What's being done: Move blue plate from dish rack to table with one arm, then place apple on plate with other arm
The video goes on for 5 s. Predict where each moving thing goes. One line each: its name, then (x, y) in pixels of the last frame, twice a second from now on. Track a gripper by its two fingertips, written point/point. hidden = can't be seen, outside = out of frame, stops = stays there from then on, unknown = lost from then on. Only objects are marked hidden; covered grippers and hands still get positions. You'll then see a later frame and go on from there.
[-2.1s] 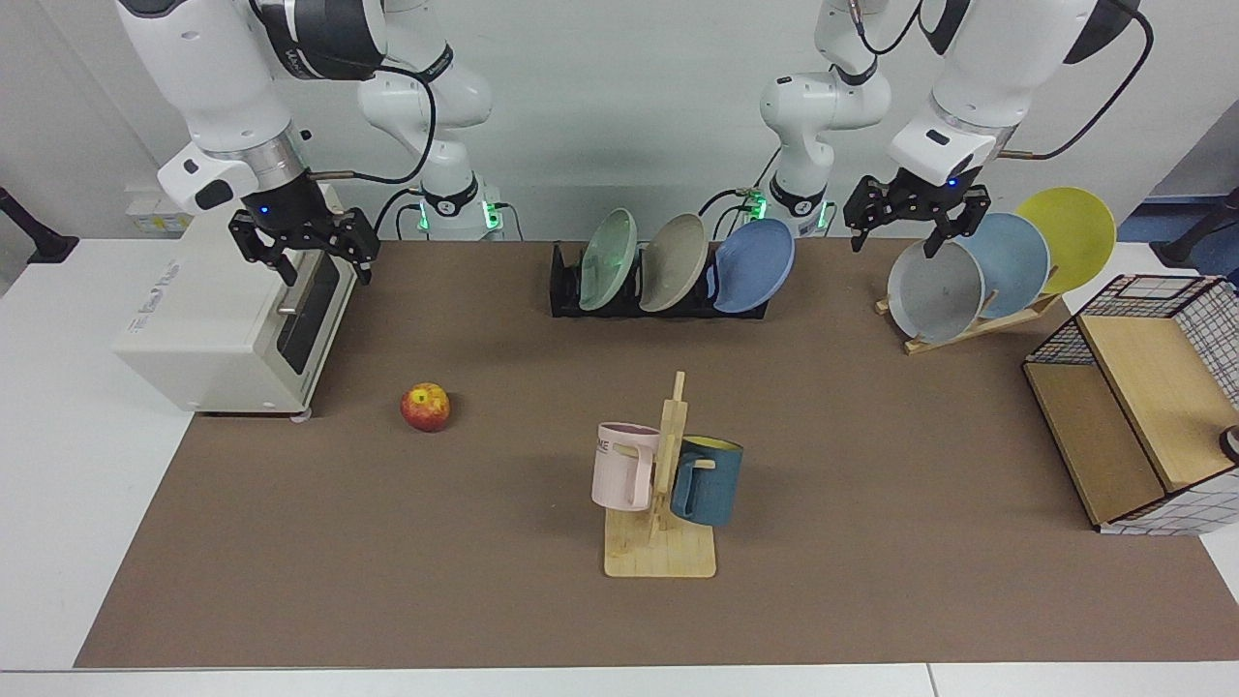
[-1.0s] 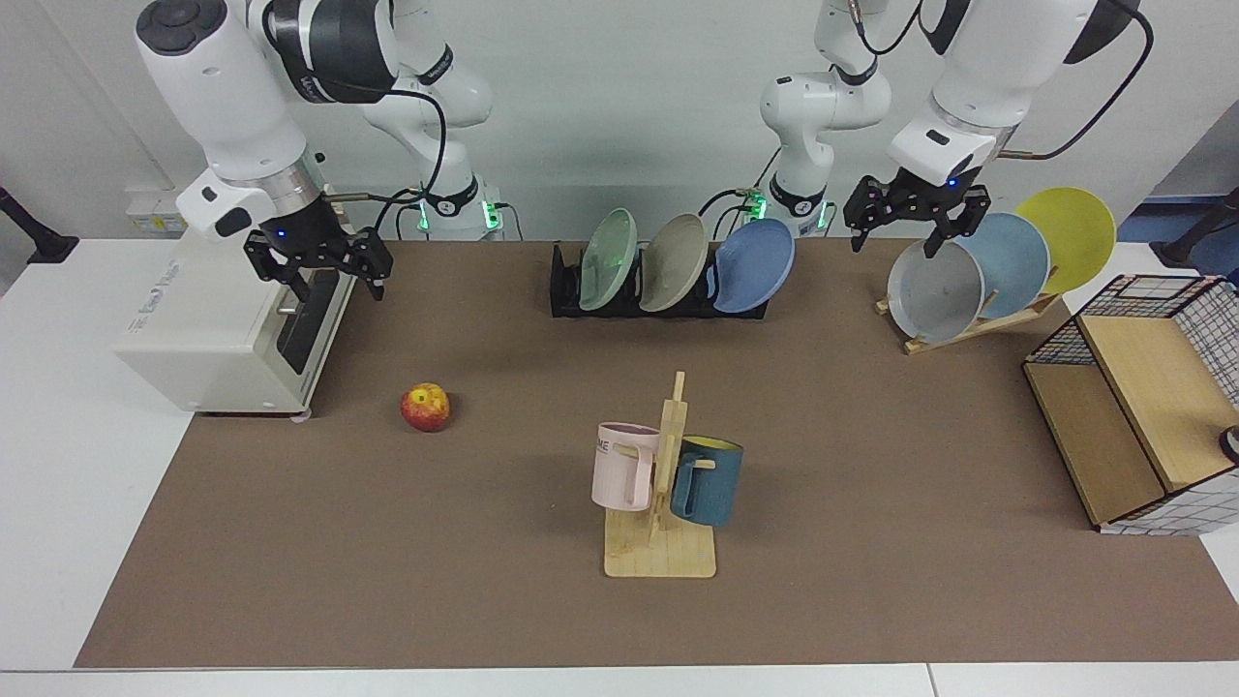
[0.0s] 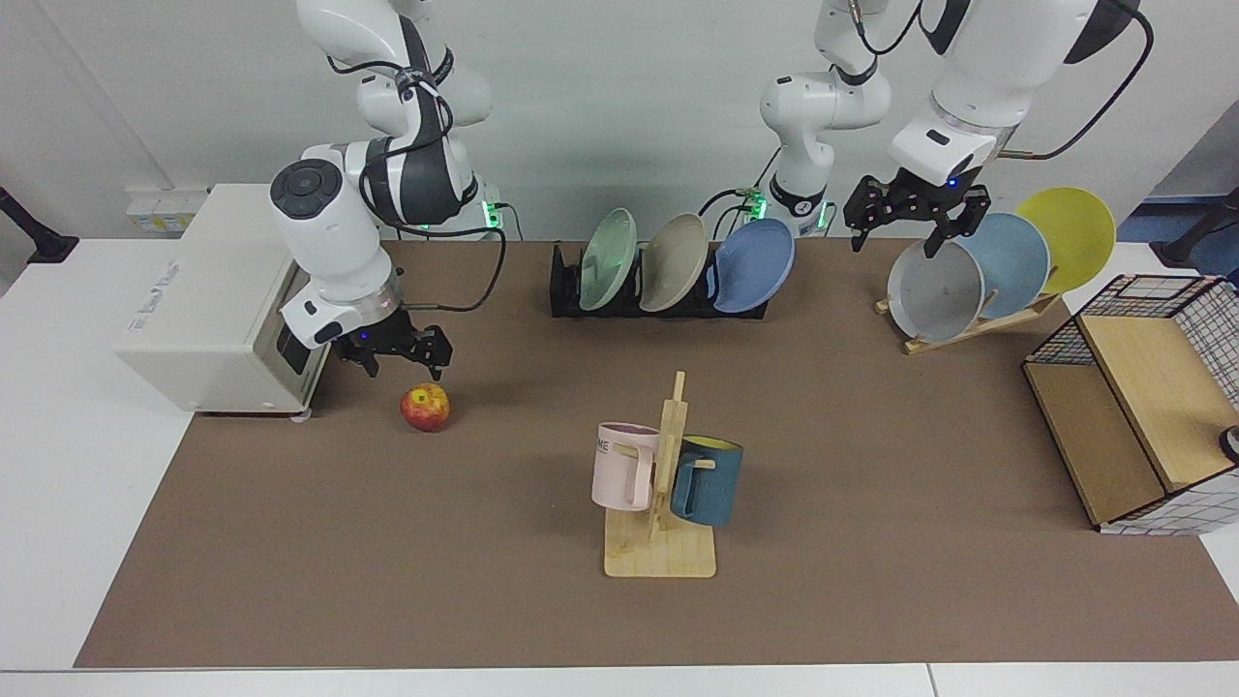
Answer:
red-yellow apple: (426, 407) (426, 407) (426, 407) (425, 406) (417, 396) (396, 369) (383, 351) stops
blue plate: (751, 265) (751, 265) (751, 265) (751, 265) (751, 265) (751, 265) (751, 265) (750, 265) (749, 262) (763, 258) (751, 297)
left gripper: (372, 376)/(436, 378) (387, 397)/(447, 398) (402, 419)/(455, 423) (403, 418)/(451, 422) (393, 405)/(442, 410) (370, 376)/(427, 383) (355, 357)/(416, 365) stops
right gripper: (856, 250)/(929, 256) (856, 250)/(929, 256) (856, 250)/(929, 256) (856, 250)/(929, 256) (855, 249)/(929, 255) (842, 245)/(912, 251) (794, 249)/(857, 256) (758, 260)/(803, 267) (769, 259)/(788, 263) (791, 248)/(804, 252) (788, 288)/(797, 293)

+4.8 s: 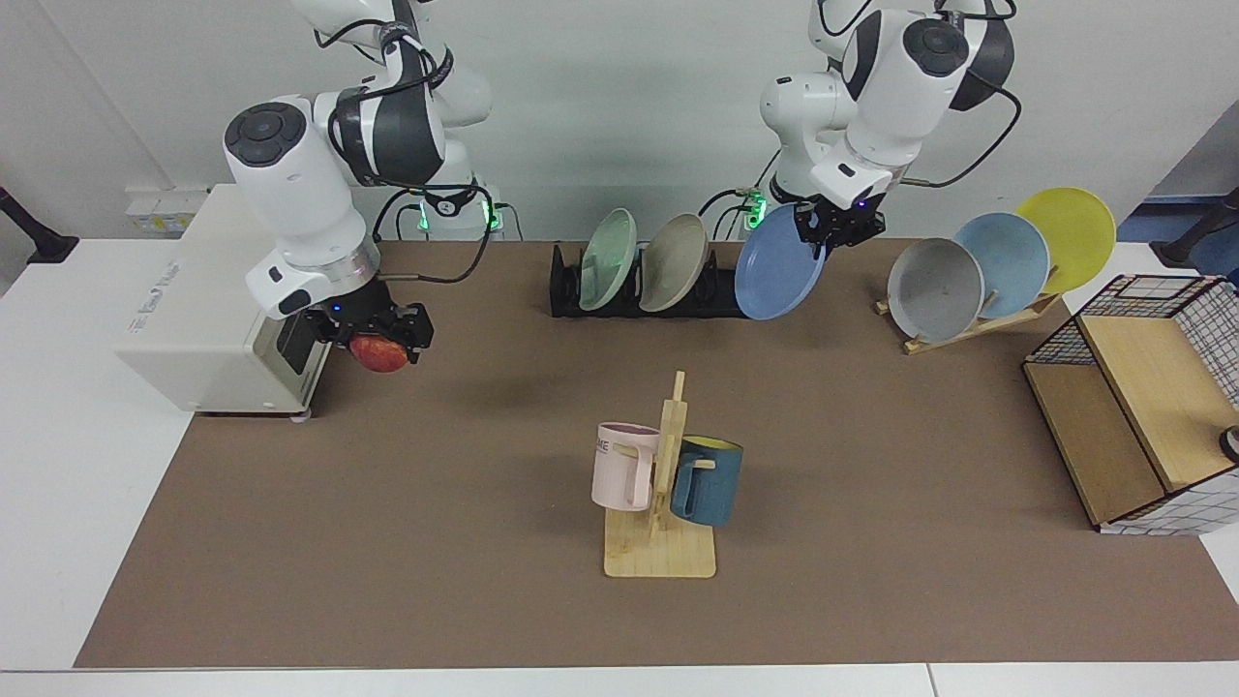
red-yellow apple: (380, 347) (380, 347) (381, 348) (384, 348) (391, 348) (480, 350) (584, 346) (638, 355) (648, 367) stops
blue plate: (780, 261) (721, 332) (679, 350) (646, 362) stops
left gripper: (350, 354)/(412, 362) (350, 354)/(412, 362) (352, 354)/(414, 362) (356, 354)/(418, 362) (363, 354)/(425, 362) (454, 357)/(511, 362) (561, 352)/(610, 359) (615, 361)/(662, 368) (627, 373)/(672, 380) (624, 373)/(676, 382) (595, 349)/(655, 356)
right gripper: (813, 252)/(825, 256) (763, 324)/(769, 330) (718, 343)/(724, 350) (688, 350)/(696, 360) (683, 353)/(699, 364) (772, 305)/(806, 314) (831, 261)/(896, 269) (846, 255)/(919, 263) (856, 257)/(930, 263) (870, 257)/(944, 263) (873, 257)/(947, 263)

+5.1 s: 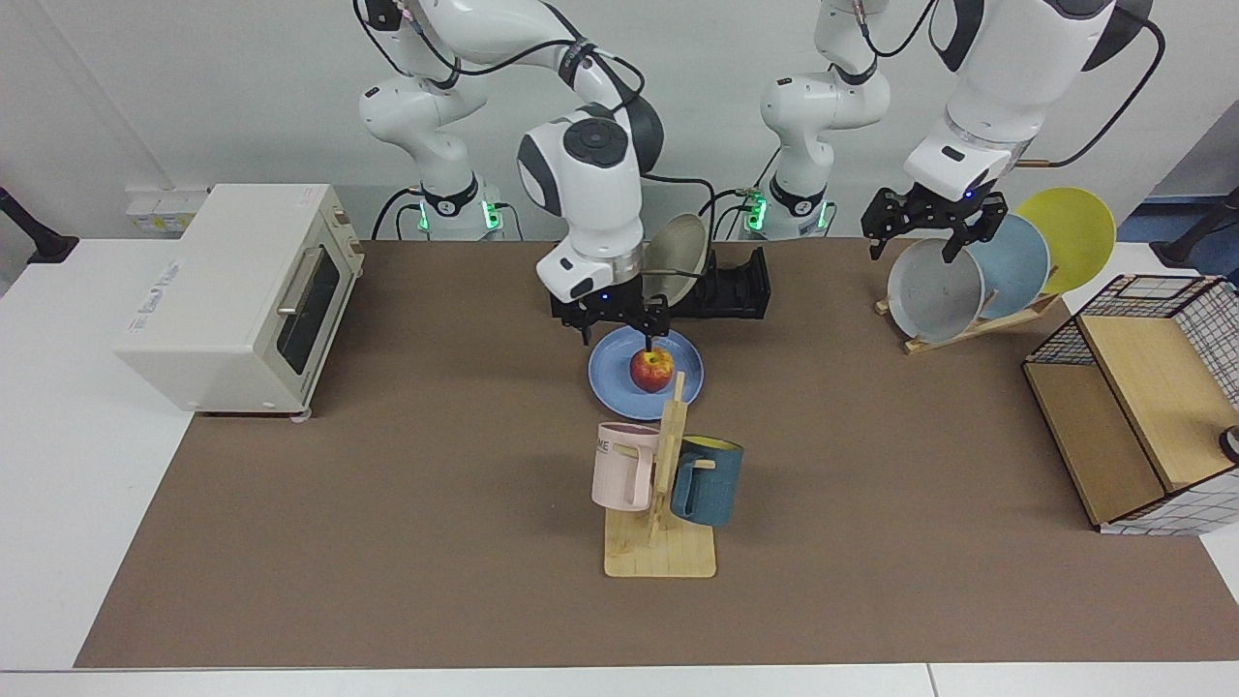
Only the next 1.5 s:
left gripper: (587, 343)/(648, 348) (531, 354)/(597, 354) (377, 327)/(450, 324) (319, 305)/(396, 301)

